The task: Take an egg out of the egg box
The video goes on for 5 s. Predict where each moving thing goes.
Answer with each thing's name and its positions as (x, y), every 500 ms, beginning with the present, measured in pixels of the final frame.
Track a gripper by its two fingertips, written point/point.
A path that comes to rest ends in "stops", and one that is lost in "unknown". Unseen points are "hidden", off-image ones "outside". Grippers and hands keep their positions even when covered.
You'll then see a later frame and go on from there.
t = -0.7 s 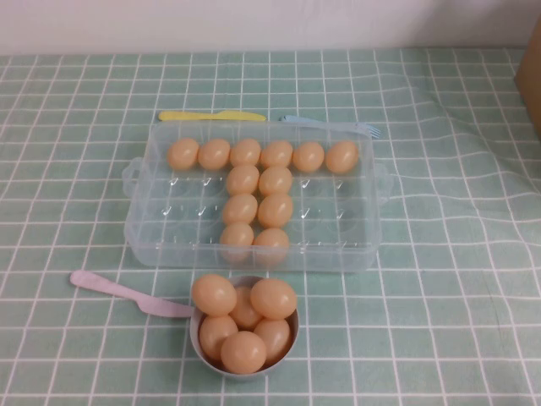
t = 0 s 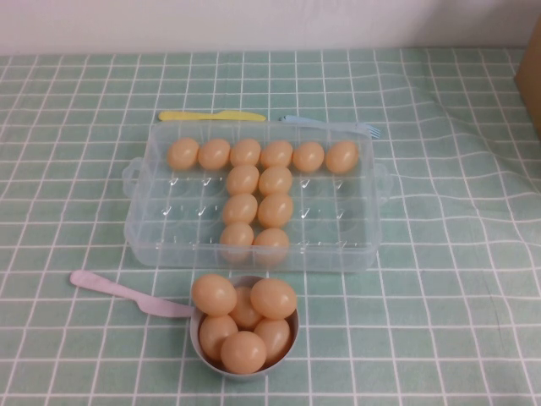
brown egg: (240, 209) (240, 209) (240, 209) (240, 209) (240, 209) (240, 209) (240, 209) (239, 210) (235, 204) (232, 197) hidden
robot's left gripper: outside outside (72, 258)/(72, 258) (168, 180)/(168, 181) (229, 188)/(230, 188) (214, 191)/(242, 207) (222, 196)/(249, 211) (225, 200)/(251, 215) (229, 204)/(252, 219) (214, 175)/(235, 189) (228, 163)/(248, 189)

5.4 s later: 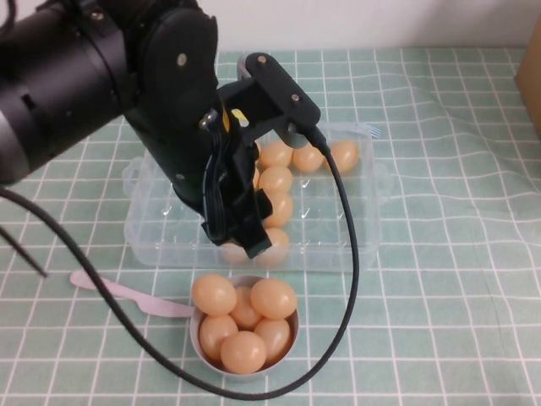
robot's left gripper: (226, 205)/(245, 234) (211, 259)/(229, 289) (232, 290)/(244, 320) (231, 294)/(242, 324) (232, 295)/(243, 324) (233, 294)/(246, 328) (243, 267)/(258, 301) (204, 263)/(205, 264) (165, 257)/(165, 257) (158, 222)/(159, 222) outside

